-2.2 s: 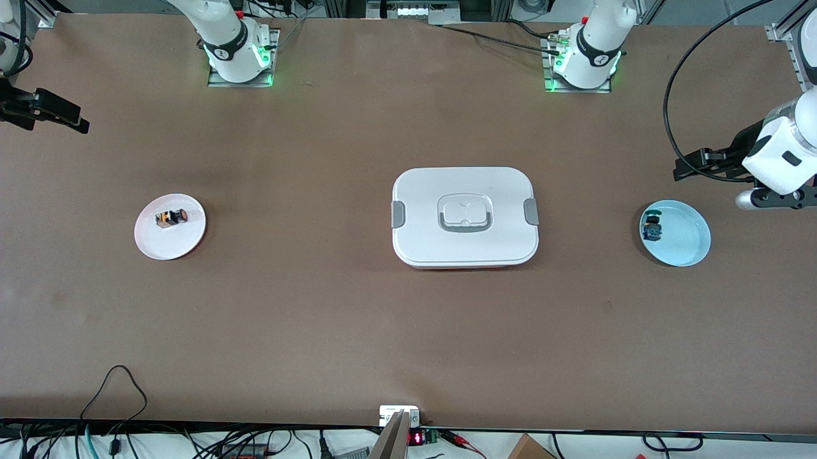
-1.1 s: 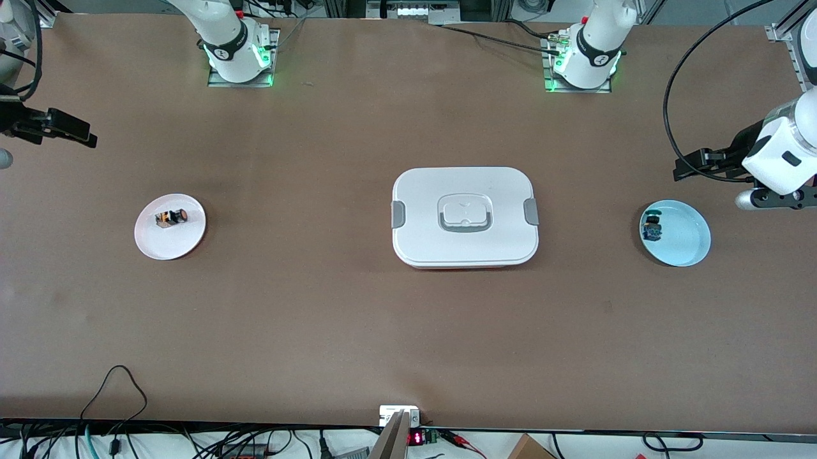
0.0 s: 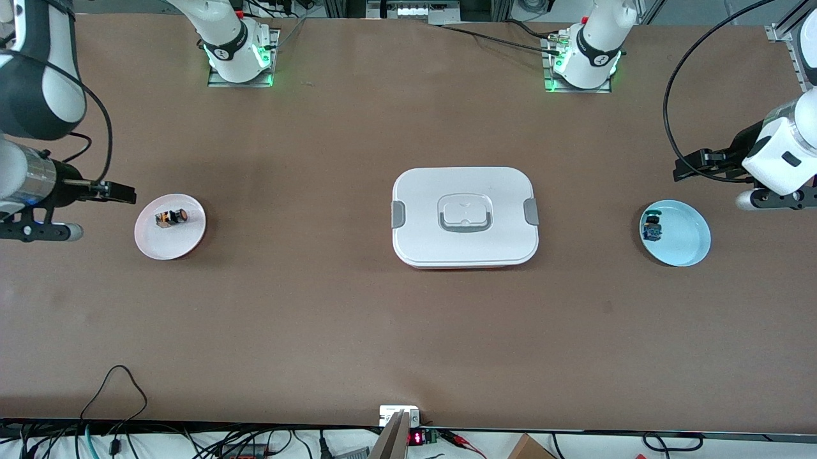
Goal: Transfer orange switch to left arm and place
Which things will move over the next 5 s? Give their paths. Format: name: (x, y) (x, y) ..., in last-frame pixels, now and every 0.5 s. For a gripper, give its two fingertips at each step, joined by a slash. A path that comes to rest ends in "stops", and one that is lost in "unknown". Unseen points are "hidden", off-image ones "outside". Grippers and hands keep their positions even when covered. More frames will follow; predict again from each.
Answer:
orange and black switch: (171, 218) (171, 218) (171, 218) (171, 218) (171, 218) (171, 218) (171, 218) (171, 218) (171, 218) (168, 217) (153, 210)
robot's right gripper: (87, 196)/(132, 199) (104, 211)/(144, 212) (123, 213)/(159, 212) (135, 213)/(169, 206) (140, 214)/(173, 205) (145, 217)/(178, 208) (150, 217)/(182, 209) (154, 220)/(185, 212) (160, 221)/(184, 214) (157, 222)/(181, 215) (145, 220)/(170, 212)

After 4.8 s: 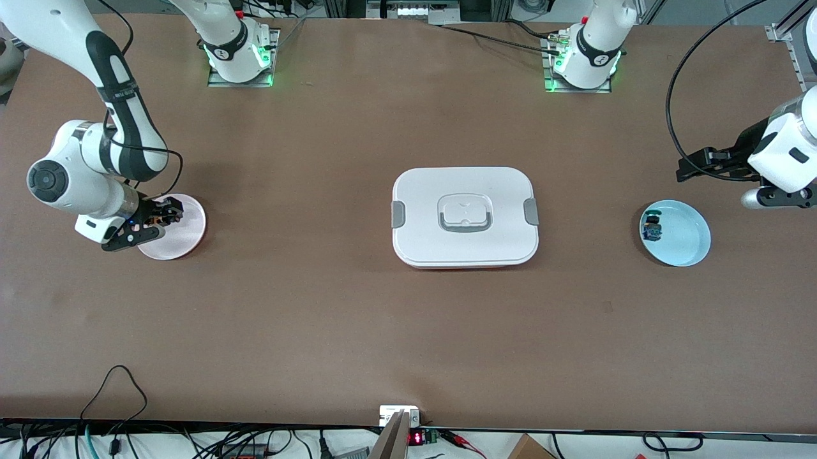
orange and black switch: (162, 214) (141, 205) (121, 194) (119, 172) (156, 152) (243, 134) (307, 122) (334, 123) (344, 122) (351, 120) (357, 119)
robot's left gripper: (679, 177)/(728, 175) (677, 180)/(725, 178) (680, 180)/(729, 179) (683, 180)/(733, 179) (638, 164)/(678, 167) (536, 150)/(558, 151) (449, 177)/(461, 164) (375, 167)/(390, 150) (354, 131)/(370, 119) (340, 126)/(357, 118) (344, 125)/(353, 122)
robot's right gripper: (153, 222)/(178, 214) (132, 218)/(159, 209) (115, 199)/(144, 189) (114, 179)/(145, 164) (142, 162)/(172, 140) (235, 156)/(256, 122) (314, 142)/(320, 100) (347, 145)/(346, 103) (364, 138)/(360, 95) (369, 138)/(365, 95) (371, 139)/(367, 97)

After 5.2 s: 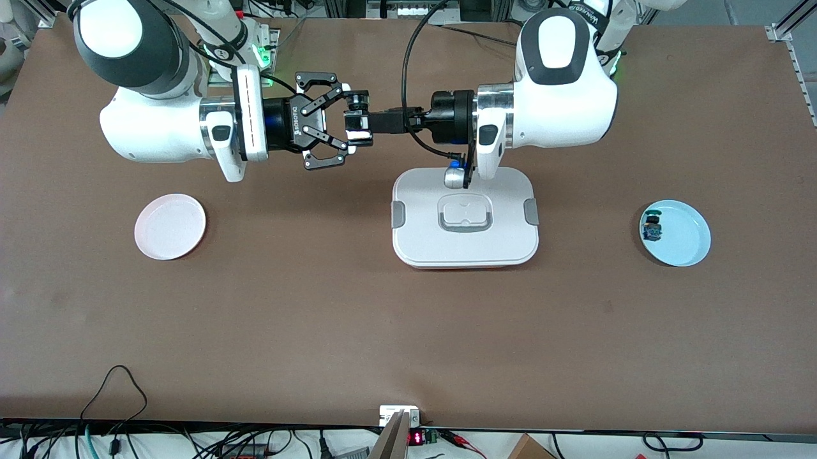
orange and black switch: (359, 119) (404, 131) (478, 147) (594, 169) (685, 191) (691, 208) (690, 216) (687, 223) (684, 231) stops
robot's left gripper: (346, 123)/(354, 122) (370, 129)/(376, 128) (465, 148)/(471, 146) (608, 174)/(618, 174) (683, 194)/(696, 194) (681, 210)/(694, 211) (682, 221)/(695, 223) (676, 233)/(691, 235) (670, 237)/(707, 244) (705, 219)/(750, 226) (713, 192)/(768, 203)
robot's right gripper: (372, 139)/(369, 96) (371, 144)/(367, 91) (341, 158)/(340, 99) (265, 184)/(264, 131) (217, 189)/(220, 144) (189, 182)/(207, 154) (123, 169)/(160, 154) (73, 183)/(121, 176) (61, 179)/(109, 181) (75, 184)/(121, 185) (74, 176)/(120, 177)

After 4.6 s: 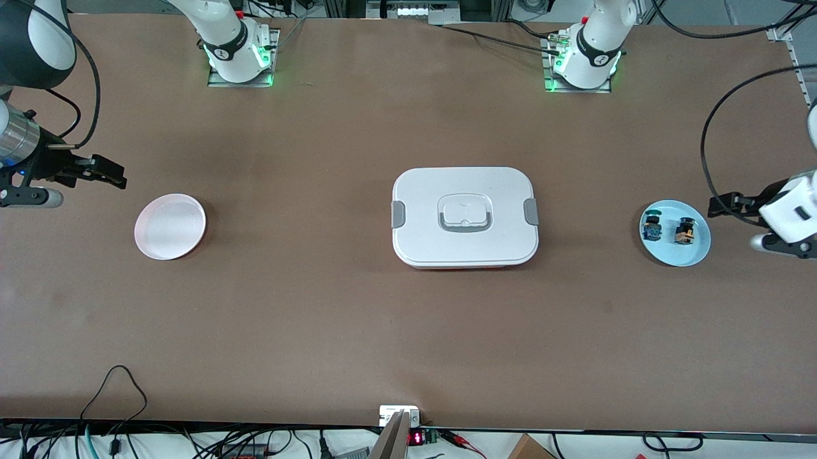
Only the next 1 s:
robot's left gripper: (711, 214)/(758, 221) (708, 185)/(764, 197) (699, 163)/(748, 169)
robot's right gripper: (76, 183)/(122, 184) (72, 177)/(119, 178) (58, 169)/(107, 170)

